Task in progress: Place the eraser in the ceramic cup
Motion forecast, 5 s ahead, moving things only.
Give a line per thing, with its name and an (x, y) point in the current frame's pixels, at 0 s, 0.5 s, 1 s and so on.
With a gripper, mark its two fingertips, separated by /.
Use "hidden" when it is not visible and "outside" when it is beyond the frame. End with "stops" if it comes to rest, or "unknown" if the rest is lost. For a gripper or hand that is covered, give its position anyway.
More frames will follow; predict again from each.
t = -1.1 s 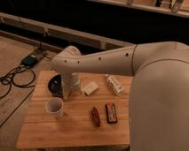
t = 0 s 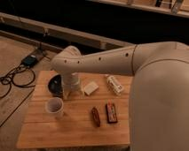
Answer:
black eraser with orange label: (111, 113) (111, 113) (111, 113) (111, 113) (111, 113) (111, 113) (111, 113) (111, 113) (111, 113) (110, 112) (106, 104)
robot's right gripper: (66, 99)/(85, 97) (66, 99)/(85, 97) (66, 99)/(85, 97) (81, 100)/(98, 98) (95, 105)/(112, 107) (102, 109)/(119, 110) (104, 111)/(121, 112) (105, 111)/(121, 113) (104, 112)/(119, 113) (106, 111)/(117, 112) (110, 109)/(112, 109)

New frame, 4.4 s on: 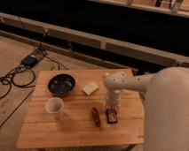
black eraser with orange label: (111, 113) (107, 106) (102, 98) (91, 93) (75, 88) (68, 90) (60, 91) (52, 94) (50, 97) (51, 99) (52, 101)
robot's right gripper: (105, 111)/(118, 112) (110, 110)/(112, 110) (107, 98)/(108, 98) (89, 90)/(91, 90) (74, 86)/(75, 86) (68, 88)/(69, 87) (59, 90)/(60, 89) (50, 91)/(51, 90) (49, 94)/(50, 93) (50, 96)/(52, 95) (48, 100)/(53, 97)

